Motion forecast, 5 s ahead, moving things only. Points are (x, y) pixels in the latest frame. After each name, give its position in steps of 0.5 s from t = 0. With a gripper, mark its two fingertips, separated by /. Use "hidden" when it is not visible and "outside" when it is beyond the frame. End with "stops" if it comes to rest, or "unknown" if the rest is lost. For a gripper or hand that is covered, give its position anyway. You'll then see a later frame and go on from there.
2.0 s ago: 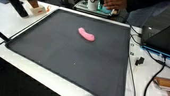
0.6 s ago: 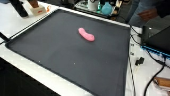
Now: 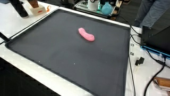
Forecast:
teal ball-tipped tool: (107, 9) (107, 9) (106, 8) (104, 9) (98, 12) (94, 16) (91, 20) (89, 23) (87, 24) (87, 25) (86, 25)
gripper: outside outside outside outside (89, 2)/outside (85, 8)/(93, 3) (83, 13)/(89, 8) (81, 17)/(87, 12) (80, 18)/(85, 13) (79, 19)/(84, 14) (79, 19)/(84, 15)

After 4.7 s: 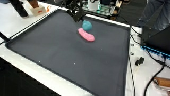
teal ball-tipped tool: (87, 25) (86, 25) (85, 25) (90, 22) (93, 20) (93, 19) (93, 19) (92, 19) (91, 19) (89, 20) (85, 21)
gripper: (79, 19)/(84, 14) (78, 19)/(84, 15) (78, 17)/(84, 13) (83, 13)/(90, 9) (87, 9)/(95, 7) (89, 6)/(97, 5) (89, 6)/(97, 5) (91, 5)/(99, 7) (94, 5)/(101, 11) (95, 8)/(100, 15) (94, 13)/(97, 21)

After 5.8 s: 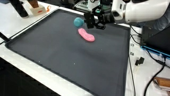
teal ball-tipped tool: (79, 22) (78, 22) (77, 22) (77, 22) (79, 22) (82, 22) (86, 21) (88, 20) (88, 20) (89, 24) (93, 29)
gripper: (88, 16)/(90, 24) (88, 16)/(89, 24) (86, 16)/(88, 24) (84, 15)/(86, 23) (84, 13)/(88, 21) (85, 10)/(91, 17) (86, 7)/(93, 12) (87, 5)/(94, 9) (87, 5)/(94, 9) (87, 11)/(95, 13) (88, 17)/(97, 17)

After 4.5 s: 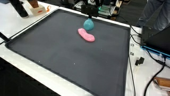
teal ball-tipped tool: (89, 24) (93, 29) (94, 27) (91, 27) (91, 28) (91, 30) (90, 32) (90, 33) (90, 34) stops
gripper: (87, 10)/(95, 13) (88, 17)/(96, 17) (87, 17)/(95, 15) (84, 18)/(91, 15) (84, 19)/(90, 17) (83, 21)/(90, 19) (84, 24)/(90, 21) (83, 25)/(90, 23) (83, 27)/(89, 25) (83, 28)/(89, 26) (83, 28)/(89, 26)

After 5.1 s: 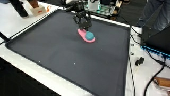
teal ball-tipped tool: (89, 35) (89, 35) (89, 35) (90, 35) (91, 33) (92, 27) (94, 21) (95, 17) (95, 16) (95, 15) (90, 17)
gripper: (83, 28)/(89, 26) (82, 29)/(89, 26) (82, 28)/(89, 26) (83, 27)/(89, 25) (84, 24)/(91, 22) (83, 21)/(91, 20) (82, 11)/(91, 11) outside outside outside (90, 1)/(98, 5)

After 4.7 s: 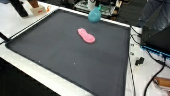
teal ball-tipped tool: (95, 15) (86, 18) (78, 22) (74, 25) (70, 28) (70, 26) (70, 25) (71, 25) (72, 29) (73, 31) (74, 34)
gripper: outside (86, 4)/(94, 9) (84, 9)/(89, 17) (82, 17)/(86, 25) (79, 21)/(81, 28) (79, 20)/(80, 27) (79, 19)/(80, 27) (79, 19)/(80, 27) (81, 22)/(82, 30) (82, 25)/(84, 32) (82, 26)/(85, 33)

